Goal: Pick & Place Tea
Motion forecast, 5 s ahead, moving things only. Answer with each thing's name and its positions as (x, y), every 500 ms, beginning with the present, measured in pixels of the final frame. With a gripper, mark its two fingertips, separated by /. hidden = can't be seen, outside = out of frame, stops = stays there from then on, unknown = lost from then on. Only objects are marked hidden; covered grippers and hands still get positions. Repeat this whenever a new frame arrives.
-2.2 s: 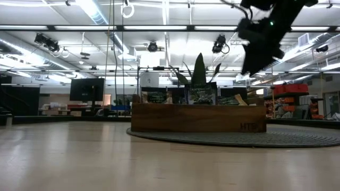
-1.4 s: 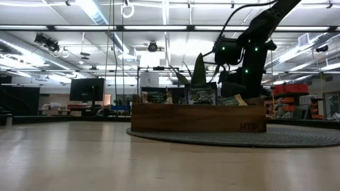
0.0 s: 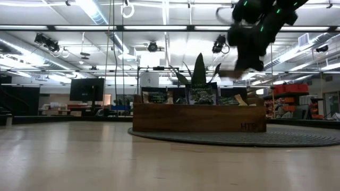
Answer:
robot's left gripper: outside outside outside outside outside outside outside outside outside outside (163, 10)/(163, 10)
robot's right gripper: (232, 76)/(232, 76) outside outside outside outside outside outside outside outside outside outside

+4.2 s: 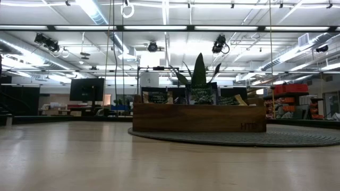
beige tea packet: hidden hidden hidden (167, 68) (164, 74) (160, 79) (158, 89) (159, 98) (159, 102) (161, 104) (163, 105)
robot's left gripper: outside outside (164, 27)/(164, 27) (163, 62)/(163, 62) (162, 58)/(162, 58) (156, 66)/(156, 66) (154, 78)/(154, 78) (155, 85)/(155, 85) (156, 91)/(156, 90) (155, 80)/(156, 77) (152, 71)/(164, 67)
robot's right gripper: outside outside outside outside/(233, 7) outside/(233, 8) outside/(233, 8) outside/(233, 8) outside/(233, 9) outside/(234, 10) outside/(235, 11) (239, 13)/(237, 25)

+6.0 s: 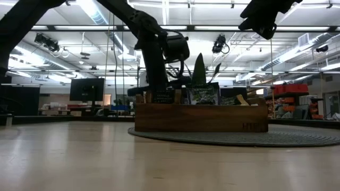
robot's left gripper: (157, 116)/(175, 112) (158, 126)/(174, 122) (163, 125)/(168, 124) (167, 106)/(169, 106) (182, 11)/(183, 9) outside outside outside outside outside outside
robot's right gripper: (241, 18)/(239, 29) (239, 15)/(237, 26) (239, 15)/(237, 26) (240, 17)/(239, 28) (237, 12)/(235, 23) outside outside outside outside outside outside

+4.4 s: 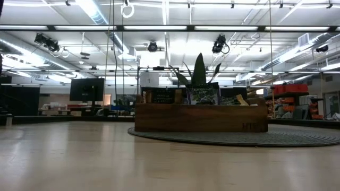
beige tea packet: hidden hidden hidden (212, 10) (205, 15) (202, 17) (200, 18) (190, 26) (187, 32) (173, 54) (165, 73)
robot's left gripper: outside outside outside outside (202, 7)/outside (203, 14)/(206, 2) (204, 8)/(204, 8) (195, 11)/(195, 11) (189, 15)/(189, 15) (168, 42)/(168, 42) (166, 65)/(166, 65)
robot's right gripper: outside outside outside (225, 3)/(225, 3) (216, 9)/(216, 9) (214, 10)/(214, 10) (218, 10)/(217, 12) (239, 21)/(236, 30) (247, 28)/(246, 38) (239, 21)/(238, 31) (235, 19)/(235, 30)

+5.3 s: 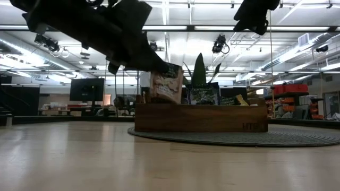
beige tea packet: (166, 82) (163, 90) (160, 98) (158, 103) stops
robot's left gripper: (168, 69)/(168, 69) (165, 79)/(165, 79) (165, 85)/(167, 85) (162, 89)/(169, 87) (159, 85)/(168, 83) (159, 58)/(168, 53) (154, 31)/(162, 22) (153, 26)/(161, 17) stops
robot's right gripper: (235, 20)/(234, 31) (235, 21)/(235, 31) (235, 21)/(234, 31) (235, 21)/(234, 31) (235, 21)/(234, 31) (232, 47)/(235, 52) (219, 94)/(227, 99) (218, 123)/(229, 123) (220, 123)/(223, 123) (221, 119)/(221, 119) (221, 106)/(221, 106)

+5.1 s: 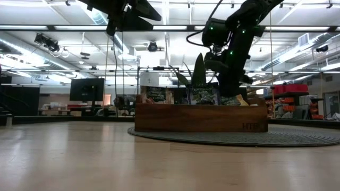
yellow-orange tea packet: hidden (226, 85) (225, 66) (212, 41) (197, 16) (189, 1) (190, 1) (190, 1) (189, 1) (184, 2) (180, 8)
robot's left gripper: (154, 27)/(161, 19) (153, 28)/(161, 20) (153, 28)/(161, 20) (154, 25)/(162, 16) (157, 5)/outside outside outside outside outside outside (168, 11)/(168, 11)
robot's right gripper: (221, 103)/(221, 103) (222, 87)/(222, 87) (221, 68)/(221, 68) (193, 28)/(193, 28) outside outside outside outside outside outside outside

